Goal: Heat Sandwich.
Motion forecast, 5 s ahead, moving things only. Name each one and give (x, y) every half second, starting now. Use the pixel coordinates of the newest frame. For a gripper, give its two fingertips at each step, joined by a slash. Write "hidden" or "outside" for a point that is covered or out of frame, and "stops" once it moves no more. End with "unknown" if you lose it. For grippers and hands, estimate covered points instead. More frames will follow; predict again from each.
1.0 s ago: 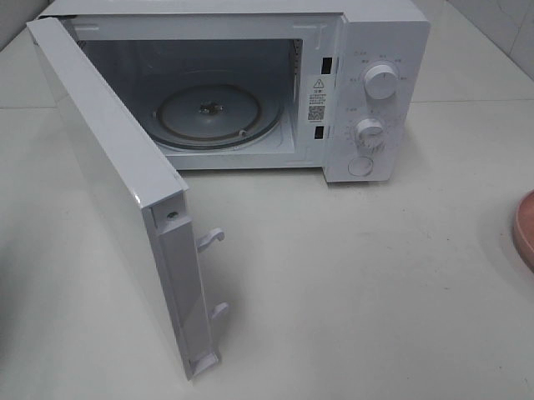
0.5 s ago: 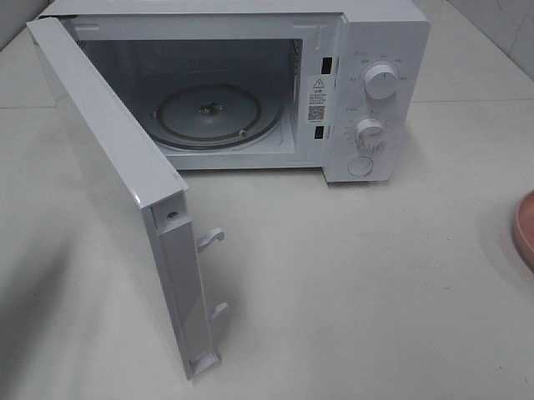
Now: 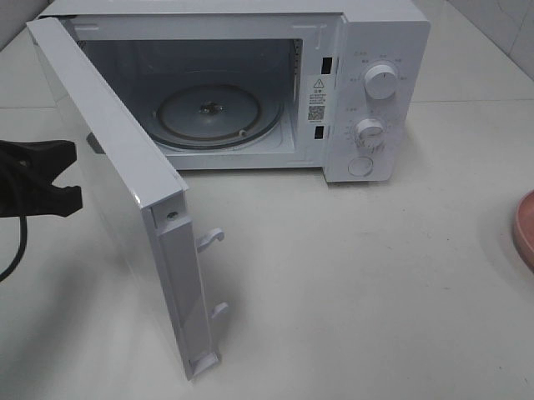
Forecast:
white microwave door: (117, 183) (153, 154) (191, 123) (199, 116) (199, 114) (199, 110) stops
black robot gripper: (74, 151)/(80, 198) (131, 133)/(146, 176) (189, 112)/(214, 153) (235, 98)/(264, 138) (276, 90)/(306, 128) (299, 93)/(328, 129) (305, 94)/(334, 129) (302, 93)/(331, 128) (293, 99)/(319, 132) (310, 143)/(308, 174) (257, 163)/(258, 196)

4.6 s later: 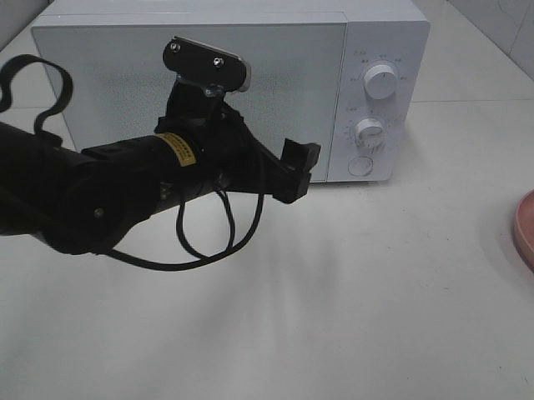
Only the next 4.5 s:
black robot gripper: (314, 152)/(305, 182) (242, 166)/(246, 199) (171, 180)/(186, 215) (18, 145)/(52, 188) outside outside outside outside outside outside

